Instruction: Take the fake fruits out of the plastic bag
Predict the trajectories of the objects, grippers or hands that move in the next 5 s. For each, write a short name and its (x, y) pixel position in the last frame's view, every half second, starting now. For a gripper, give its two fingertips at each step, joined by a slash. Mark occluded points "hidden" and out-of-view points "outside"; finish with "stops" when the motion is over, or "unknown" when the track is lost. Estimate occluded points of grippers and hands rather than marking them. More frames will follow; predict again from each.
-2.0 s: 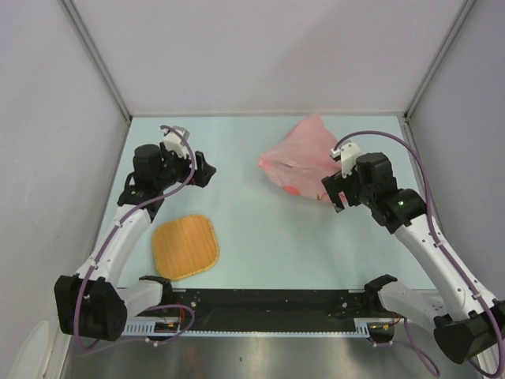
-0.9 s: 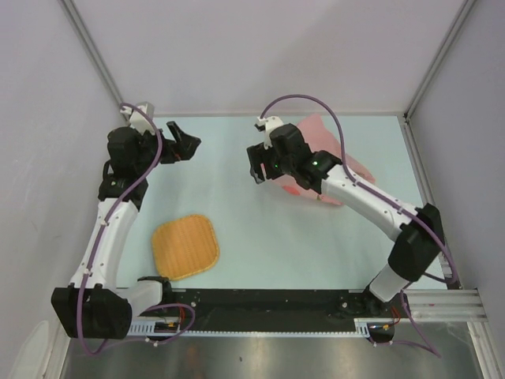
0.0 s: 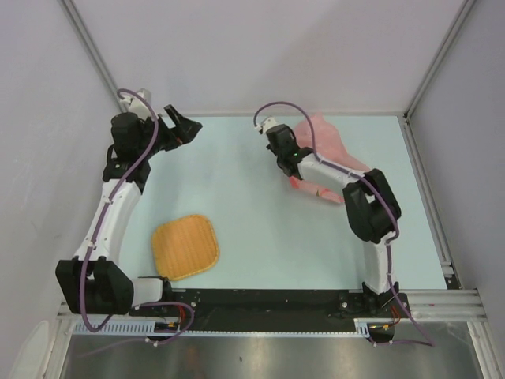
pink plastic bag: (322, 163) (320, 166) (316, 163) (322, 160) (317, 165) (283, 188) (280, 191) (280, 189) (265, 138) (254, 123) (246, 154)
robot's left gripper: (180, 131)/(200, 124) (209, 127)/(229, 125) (232, 139)/(249, 136) (212, 132)/(231, 132) (202, 137)/(221, 133) (217, 148)/(234, 145) (211, 152)/(230, 163) (234, 152)/(240, 159) (237, 81)/(237, 81) (223, 139)/(223, 139) (216, 168)/(233, 174)
robot's right gripper: (292, 149)/(292, 149) (304, 143)/(304, 143) (272, 188)/(286, 169) (273, 179)/(282, 161) (267, 161)/(267, 161) (297, 177)/(297, 177) (299, 182)/(299, 182) (302, 177)/(302, 177) (298, 92)/(298, 92) (303, 123)/(303, 123) (280, 176)/(296, 157)

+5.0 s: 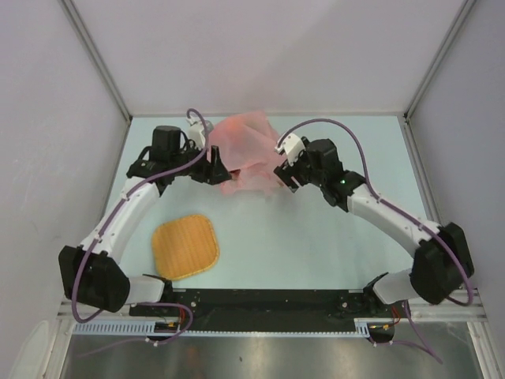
pink plastic bag: (246, 154) (240, 154) (241, 156) (241, 157) (242, 157) (245, 159) (246, 159) (250, 159) (272, 149) (282, 147) (281, 153)
woven orange tray: (185, 246) (185, 246) (185, 246) (188, 248) (228, 237) (278, 239) (286, 241) stops
robot's left gripper: (218, 171)/(231, 176) (131, 171)/(156, 160) (134, 214)/(153, 195) (136, 209)/(155, 191) (142, 203)/(159, 185) (168, 187)/(187, 176) (206, 188)/(227, 195) (215, 172)/(230, 179) (227, 170)/(227, 170) (242, 155)/(242, 155) (229, 168)/(242, 183)
robot's right gripper: (283, 176)/(298, 157) (257, 191)/(267, 173) (227, 228)/(233, 222) (203, 238)/(210, 236) (252, 227)/(254, 227) (305, 234)/(307, 235) (303, 201)/(323, 198) (290, 183)/(306, 177) (340, 143)/(340, 143) (340, 145)/(340, 145) (316, 143)/(337, 134)

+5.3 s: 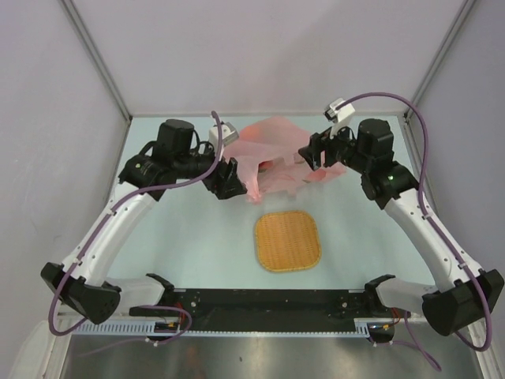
pink plastic bag: (280, 156) (276, 156) (276, 156) (266, 177) (264, 182) (261, 182) (259, 181) (260, 180) (263, 178) (262, 179) (259, 181)
dark purple fake fruit: hidden hidden hidden (244, 190) (245, 189) (244, 192) (243, 194) (250, 190) (261, 181) (279, 197) (300, 229)
red fake apple: hidden (263, 162) (262, 158) (244, 173) (238, 177) (238, 176) (238, 176) (239, 176) (239, 174) (241, 175) hidden
robot's left gripper: (235, 174)/(247, 190) (250, 197)/(262, 212) (262, 179)/(262, 179) (241, 196)/(241, 196) (229, 202)/(229, 202) (231, 193)/(231, 193) (229, 199)/(229, 199) (227, 199)/(227, 199) (231, 195)/(231, 195) (240, 181)/(240, 181) (241, 176)/(241, 176)
robot's right gripper: (301, 149)/(318, 138) (292, 176)/(300, 170) (287, 178)/(295, 173) (254, 199)/(259, 193) (262, 186)/(264, 182) (248, 217)/(248, 217) (241, 189)/(249, 178) (233, 200)/(245, 186) (242, 179)/(252, 166) (279, 213)/(282, 196) (296, 236)/(294, 219)

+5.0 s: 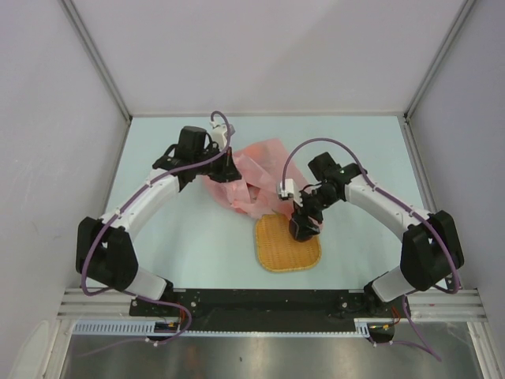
pink plastic bag: (259, 181) (256, 181) (256, 181) (257, 181) (258, 182) (255, 177) (252, 172) (250, 172) (255, 176) (258, 179) (256, 175)
dark purple fake fruit: (301, 229) (283, 229) (274, 226) (271, 229) (279, 230) (283, 233) (287, 236) (294, 241) stops
small red fake pomegranate: hidden hidden hidden hidden hidden hidden hidden (252, 175) (250, 161) (258, 157) (297, 197)
red fake apple: hidden hidden (248, 182) (248, 182) (247, 182) (242, 178) (238, 174) (236, 173) (235, 170) (234, 168) (235, 172)
robot's left gripper: (241, 176)/(241, 176) (244, 160)/(244, 160) (241, 164)/(241, 164) (239, 169)/(239, 169) (239, 171)/(239, 171) (241, 172)/(241, 172) (231, 180)/(231, 180) (233, 182)/(233, 182) (234, 181)/(234, 181) (230, 174)/(230, 174) (232, 172)/(232, 172)
robot's right gripper: (296, 236)/(294, 219) (284, 232)/(284, 216) (268, 237)/(269, 221) (263, 238)/(266, 214) (266, 210)/(272, 186) (258, 194)/(263, 187) (241, 171)/(259, 158) (242, 178)/(260, 166) (244, 184)/(256, 173) (246, 164)/(253, 148) (300, 206)/(303, 188)

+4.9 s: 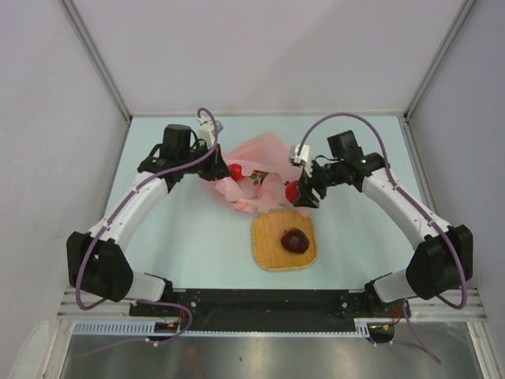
pink plastic bag: (256, 175) (253, 176) (251, 175) (252, 175) (252, 175) (253, 171) (252, 167) (244, 180) (241, 180) stops
small red fake pomegranate: (295, 191) (303, 217) (306, 214) (304, 219) (298, 226) stops
red fake apple: (234, 171) (239, 176) (243, 174) (245, 172) (245, 171) (243, 169) (233, 171) (219, 185) (221, 185) stops
robot's left gripper: (231, 172)/(231, 172) (233, 168)/(233, 168) (236, 160)/(236, 160) (242, 159)/(242, 159) (242, 159)/(242, 159) (238, 156)/(238, 156) (228, 182)/(228, 182) (203, 187)/(203, 187) (205, 194)/(205, 194) stops
robot's right gripper: (294, 203)/(296, 186) (307, 229)/(306, 212) (309, 221)/(309, 203) (307, 229)/(303, 210) (312, 225)/(309, 200) (266, 192)/(271, 174) (239, 173)/(245, 161) (232, 206)/(237, 193) (222, 187)/(228, 177) (214, 188)/(227, 171) (217, 191)/(226, 176)

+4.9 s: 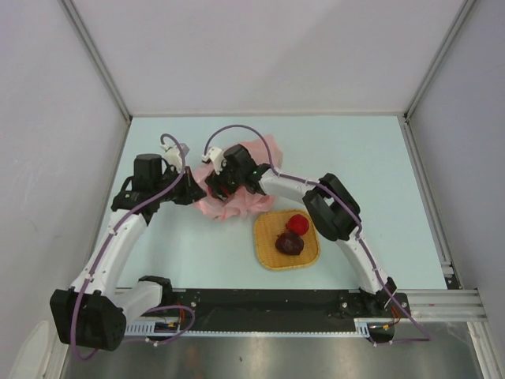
red fake apple: (219, 188) (237, 181) (260, 209) (268, 221) (272, 225) stops
red fake apple: (237, 176) (236, 175) (237, 177) (237, 177) (236, 177) (235, 176) (231, 175) (229, 174) (228, 176) (229, 177) (251, 225)
robot's left gripper: (205, 193)/(205, 193) (207, 189)/(207, 189) (208, 184)/(208, 184) (206, 184)/(206, 184) (207, 183)/(207, 183) (208, 184)/(208, 184) (212, 182)/(212, 182) (213, 182)/(213, 182) (213, 183)/(213, 183) (212, 179)/(212, 179) (213, 163)/(213, 163)
robot's right gripper: (215, 194)/(224, 180) (234, 178)/(240, 160) (266, 224)/(262, 205) (272, 232)/(269, 214) (277, 232)/(274, 213) (264, 220)/(263, 199) (232, 188)/(244, 171) (226, 185)/(240, 169) (223, 178)/(233, 167) (231, 180)/(235, 161) (253, 240)/(250, 220)

